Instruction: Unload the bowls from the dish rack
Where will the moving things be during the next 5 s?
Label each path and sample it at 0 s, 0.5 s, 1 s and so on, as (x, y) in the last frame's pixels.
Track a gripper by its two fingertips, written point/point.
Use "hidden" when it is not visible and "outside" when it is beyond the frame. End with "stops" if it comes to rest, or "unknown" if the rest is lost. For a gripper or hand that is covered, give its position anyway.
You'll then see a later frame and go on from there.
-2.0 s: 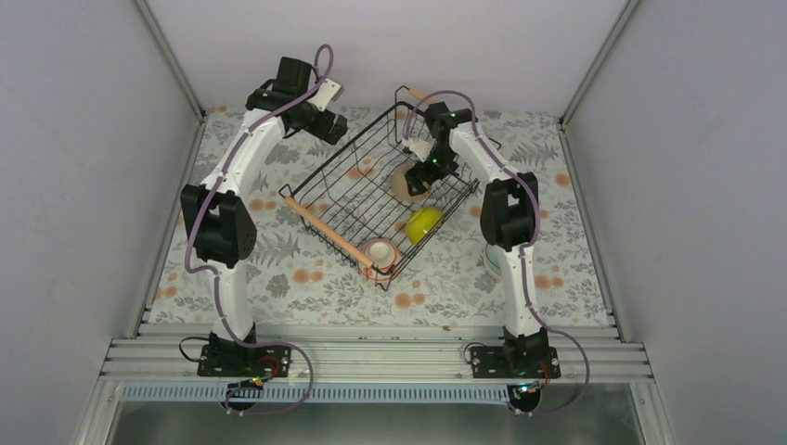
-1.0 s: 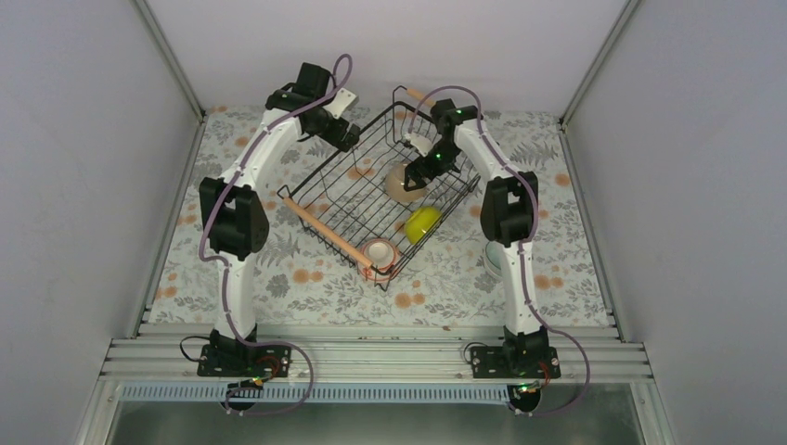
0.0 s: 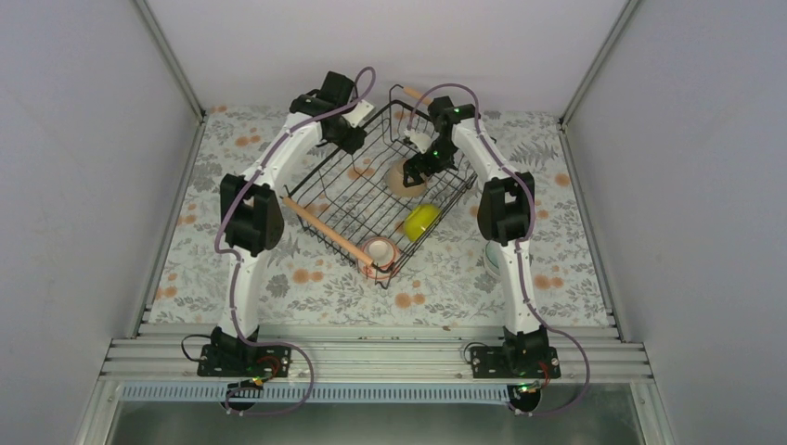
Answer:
beige bowl: (407, 179) (411, 176) (411, 177) (409, 180) (405, 184) (390, 200) (378, 212) (376, 214) (371, 220) (361, 233) (359, 236)
red and white patterned bowl: (379, 256) (379, 256) (379, 256) (380, 256) (382, 257) (384, 257) (385, 258) (386, 258) (387, 259) (392, 262) (393, 263)
robot's right gripper: (407, 185)/(429, 173) (411, 177)/(434, 165) (409, 178)/(431, 167) (408, 181)/(430, 171) (407, 185)/(428, 177) (388, 196)/(406, 188) (384, 199)/(402, 191) (377, 211)/(394, 201) (373, 216)/(390, 208) (365, 230)/(381, 223) (359, 236)/(376, 229)

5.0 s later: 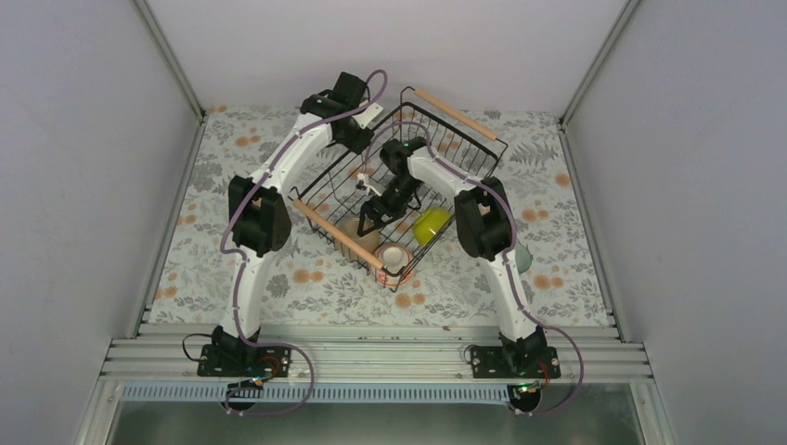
beige bowl: (359, 236) (359, 237) (356, 237) (354, 236) (359, 234) (364, 229) (364, 224) (366, 223) (368, 222) (374, 216) (405, 191)
robot's right gripper: (359, 236)/(376, 229) (359, 236)/(375, 230) (356, 232)/(372, 224) (352, 231)/(368, 222) (341, 241)/(355, 231) (347, 239)/(364, 223) (376, 212)/(393, 194) (379, 212)/(390, 201) (380, 211)/(384, 207) (383, 211)/(384, 210) (413, 182)/(414, 181)

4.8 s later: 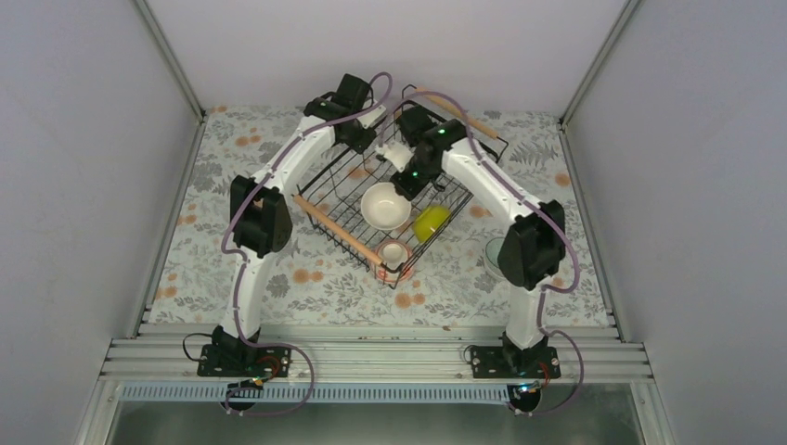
black wire dish rack: (397, 187) (384, 177) (373, 171) (363, 169) (357, 166) (355, 166) (355, 166) (355, 166) (356, 167) stops
beige bowl: (385, 207) (446, 160) (507, 135) (513, 147) (505, 155) (500, 164) (500, 171) stops
yellow-green bowl: (432, 224) (428, 210) (418, 203) (406, 198) (398, 194) (396, 193) (396, 193) (396, 193) (397, 194) (400, 197) (402, 199)
red and white patterned bowl: (392, 261) (391, 251) (386, 244) (376, 241) (370, 238) (369, 237) (369, 237) (369, 237) (370, 238) stops
robot's left gripper: (360, 137)/(361, 137) (349, 132)/(350, 132) (331, 130)/(332, 130) (319, 129)/(320, 130) (308, 128)/(309, 128) (308, 128)/(309, 128) (308, 128)/(309, 128) (308, 128)/(309, 128) (309, 128)/(310, 128) (310, 128)/(311, 129) (318, 131)/(319, 131)
robot's right gripper: (399, 192)/(400, 192) (466, 149)/(466, 149) (541, 126)/(542, 126) (532, 152)/(533, 152) (524, 153)/(525, 153) (519, 161)/(519, 161) (515, 169)/(519, 169) (508, 160)/(526, 158) (439, 124)/(459, 112) (389, 160)/(399, 151) (399, 176)/(399, 176)

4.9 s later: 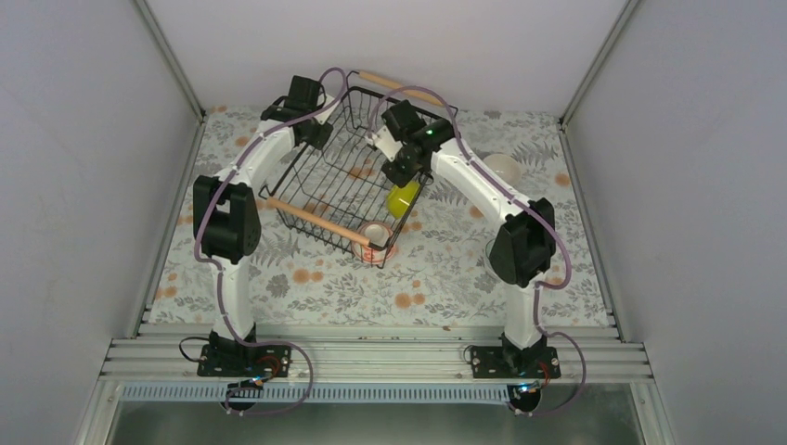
robot's right gripper: (396, 172)/(396, 171) (418, 169)/(425, 162) (435, 205)/(435, 205) (433, 211)/(434, 211) (422, 213)/(422, 213) (436, 206)/(436, 206) (432, 211)/(432, 211) (431, 202)/(431, 202) (426, 200)/(426, 200) (421, 198)/(421, 198) (416, 198)/(416, 198)

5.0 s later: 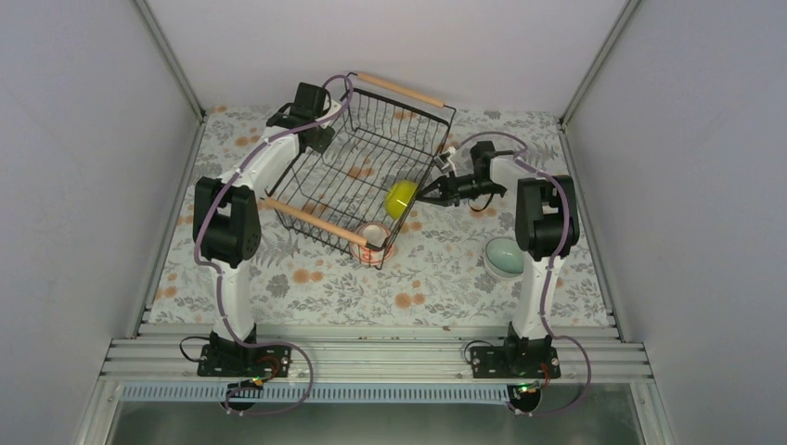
black wire dish rack: (359, 170) (357, 168) (356, 167) (355, 167) (369, 171) (376, 175) (390, 187) (398, 195) stops
yellow-green bowl: (401, 199) (401, 195) (400, 195) (363, 173) (370, 173) (378, 179) (393, 189) (401, 196) (401, 197) (402, 194) (405, 186)
red and white patterned bowl: (371, 243) (371, 241) (370, 240) (364, 237) (373, 237) (378, 242) (385, 253) stops
robot's left gripper: (317, 132)/(318, 133) (315, 132)/(316, 132) (313, 132)/(314, 133) (311, 132)/(312, 133) (326, 134)/(327, 135) (332, 135)/(333, 136) (351, 142)/(352, 142) (364, 147)/(365, 148) stops
robot's right gripper: (416, 197)/(416, 198) (413, 191)/(413, 191) (411, 191)/(411, 191) (403, 202)/(404, 203) (424, 204)/(425, 204) (443, 196)/(443, 196) (444, 148)/(445, 147) (417, 171)/(420, 168) (410, 187)/(418, 180) (412, 189)/(414, 187) (417, 177)/(418, 177)

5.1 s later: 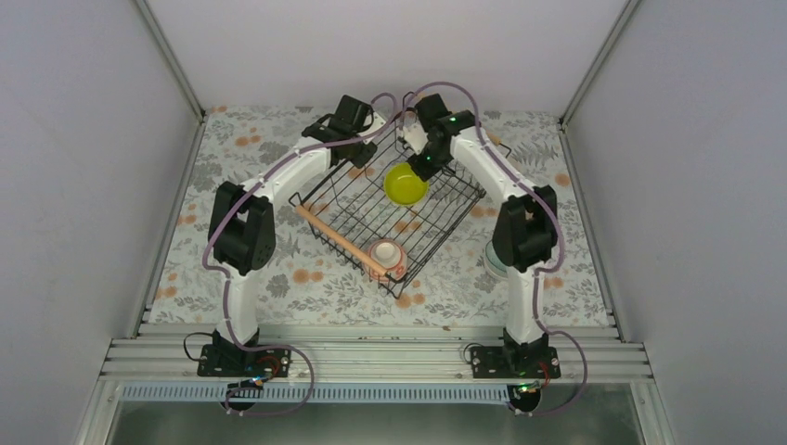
black wire dish rack: (397, 194) (373, 179) (363, 172) (362, 172) (362, 172) (362, 172) (362, 172) (362, 172) (362, 173) (366, 175) (370, 178)
yellow-green bowl: (406, 184) (452, 136) (505, 134) (502, 148) (504, 152) (503, 162) stops
red and white patterned bowl: (386, 258) (371, 244) (363, 237) (362, 238) (362, 238) (362, 238) (362, 238) (362, 238) (362, 239) (366, 241) (370, 243)
robot's left gripper: (361, 145)/(362, 146) (333, 135)/(334, 136) (319, 132)/(320, 133) (318, 133)/(319, 134) (318, 133)/(319, 134) (318, 133)/(319, 134) (318, 133)/(319, 134) (319, 133)/(320, 134) (319, 134)/(321, 135) (326, 136)/(327, 137) (331, 137)/(332, 138)
robot's right gripper: (419, 172)/(420, 171) (476, 121)/(477, 121) (529, 130)/(529, 130) (520, 148)/(521, 148) (522, 151)/(522, 151) (522, 164)/(523, 164) (521, 164)/(522, 164) (513, 167)/(526, 169) (521, 148)/(539, 147) (438, 156)/(453, 145) (379, 221)/(387, 205)

